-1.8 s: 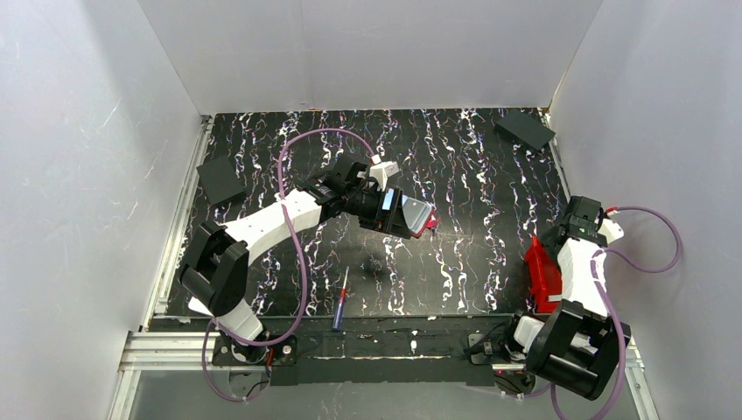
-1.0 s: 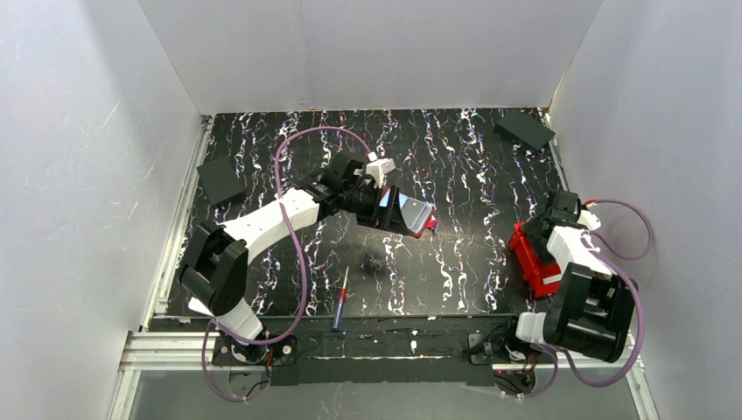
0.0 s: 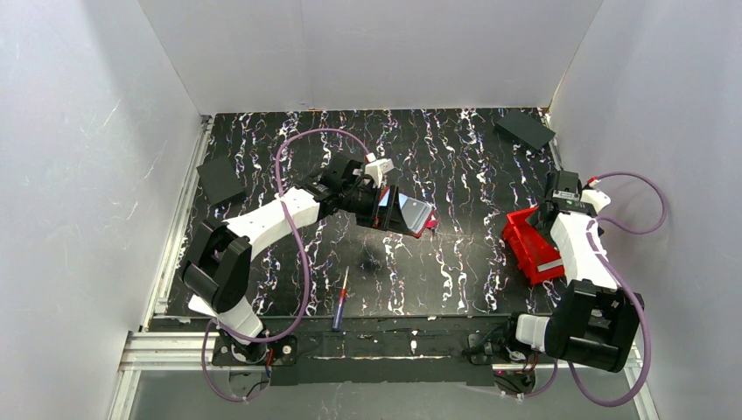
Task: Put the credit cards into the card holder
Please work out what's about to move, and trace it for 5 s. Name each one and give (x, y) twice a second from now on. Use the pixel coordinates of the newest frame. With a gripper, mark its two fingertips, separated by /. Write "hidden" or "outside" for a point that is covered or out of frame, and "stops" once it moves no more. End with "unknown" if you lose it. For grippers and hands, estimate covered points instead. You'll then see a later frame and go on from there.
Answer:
robot's right gripper: (542, 229)/(567, 254) (540, 250)/(565, 275) (545, 258)/(566, 283) (549, 263)/(566, 285) (550, 266)/(565, 287) (553, 268)/(564, 284) (556, 272)/(561, 280) (557, 273)/(561, 279) (556, 271)/(562, 279) (550, 263)/(566, 283) (547, 265)/(562, 285)

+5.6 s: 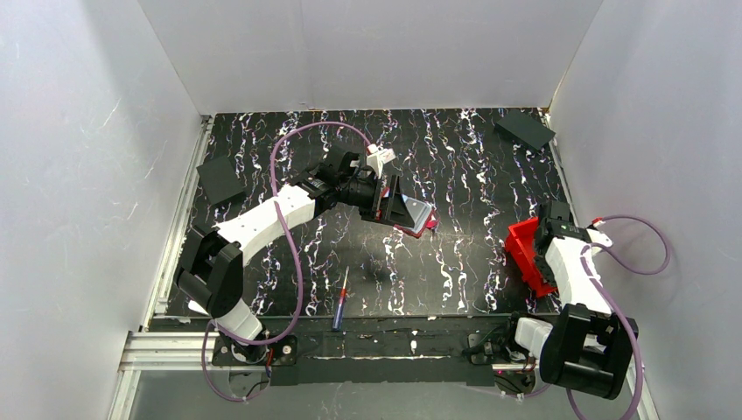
black credit card: hidden hidden hidden hidden hidden hidden hidden hidden hidden (407, 179) (392, 165)
robot's left gripper: (397, 222)/(413, 226) (397, 222)/(414, 225) (398, 222)/(414, 225) (399, 220)/(415, 223) (399, 220)/(415, 223) (399, 220)/(415, 224) (399, 220)/(415, 224) (399, 220)/(415, 224) (384, 199)/(398, 194) (374, 187)/(384, 176) (379, 170)/(380, 162)
robot's right gripper: (549, 275)/(557, 286) (549, 272)/(559, 285) (544, 270)/(557, 290) (548, 276)/(556, 288) (552, 276)/(556, 282) (553, 278)/(554, 278) (555, 276)/(555, 276) (563, 257)/(563, 257) (527, 167)/(527, 167) (406, 178)/(406, 178) (399, 160)/(399, 160)

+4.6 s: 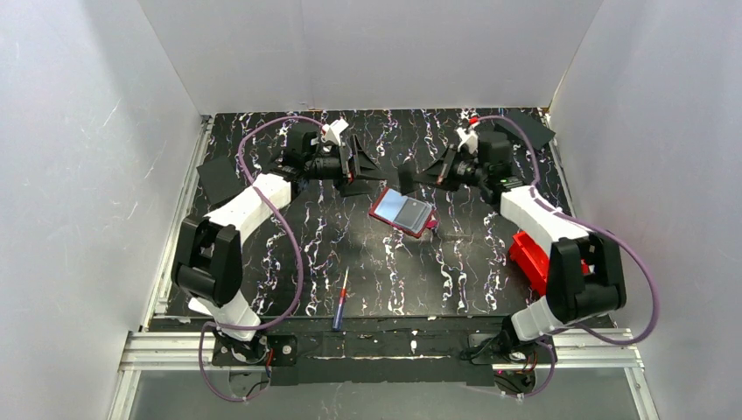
black credit card: (407, 179) (392, 163) (386, 157) (379, 164) (374, 189) (386, 192) (388, 199) (388, 202) (386, 203) stops
robot's left gripper: (374, 189)/(386, 179) (378, 180)/(381, 171) (383, 157)/(382, 154) (379, 165)/(379, 165) (374, 190)/(374, 190) (388, 188)/(388, 188) (388, 198)/(388, 198) (386, 202)/(386, 202) stops
robot's right gripper: (418, 175)/(418, 175) (400, 161)/(400, 161) (395, 157)/(395, 157) (398, 168)/(409, 175) (419, 208)/(432, 215) (421, 214)/(432, 219) (418, 205)/(427, 208) stops

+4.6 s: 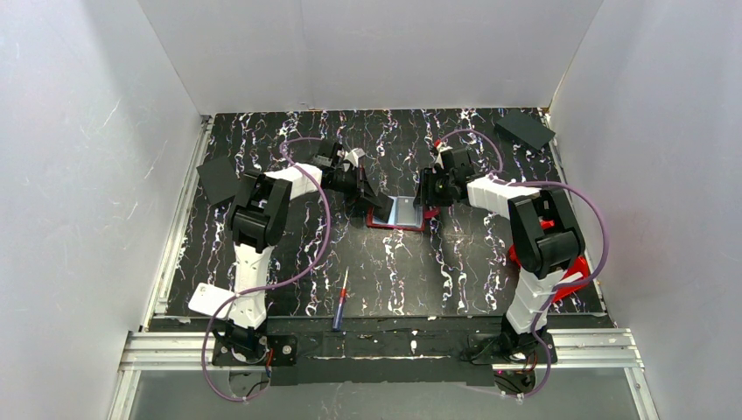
robot's left gripper: (382, 206)/(382, 206) (383, 207)/(383, 207) (385, 203)/(385, 203) (387, 205)/(387, 205) (387, 208)/(387, 208) (387, 212)/(387, 212) (389, 207)/(389, 207) (393, 208)/(393, 208) (396, 210)/(396, 210) (388, 212)/(398, 206) (391, 212)/(394, 211)

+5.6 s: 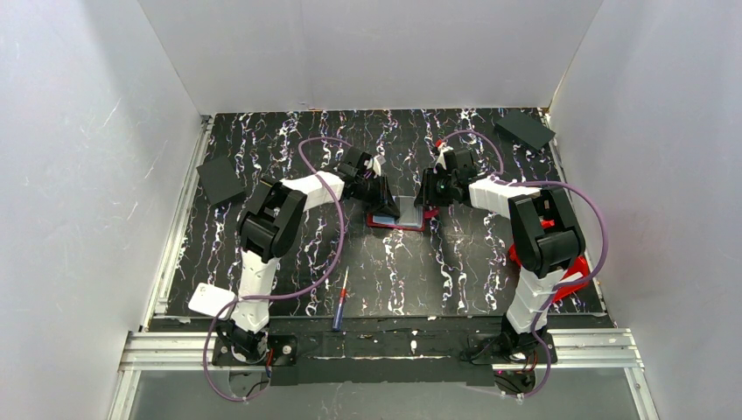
red plastic bin: (550, 263) (550, 262) (550, 262) (550, 262) (549, 261) (545, 262) (544, 262) (541, 261) (535, 257) (529, 242) (523, 224)
robot's left gripper: (399, 216)/(400, 215) (399, 216)/(405, 213) (397, 208)/(406, 204) (405, 208)/(414, 204) (384, 193)/(402, 188) (384, 216)/(402, 216) (388, 218)/(403, 219) stops
robot's right gripper: (415, 203)/(424, 204) (415, 205)/(429, 208) (421, 207)/(430, 211) (423, 209)/(428, 211) (444, 192)/(471, 198) (553, 243)/(581, 269) (544, 249)/(571, 274) (516, 244)/(534, 262) (511, 231)/(527, 251) (511, 210)/(528, 230) (505, 201)/(524, 217)

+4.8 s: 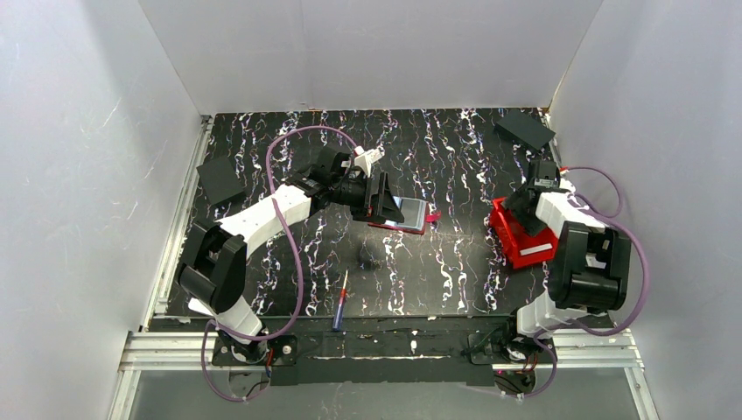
red plastic bin: (524, 230) (522, 212) (515, 196) (516, 194) (516, 194) (517, 196) (518, 198) stops
robot's right gripper: (509, 211)/(526, 230) (502, 197)/(523, 212) (499, 180)/(527, 191) (527, 191)/(560, 202) (528, 198)/(554, 208) (530, 208)/(551, 215) (536, 207)/(552, 213) (540, 209)/(547, 211) (544, 212)/(544, 212) (546, 210)/(546, 210) (557, 196)/(557, 196)

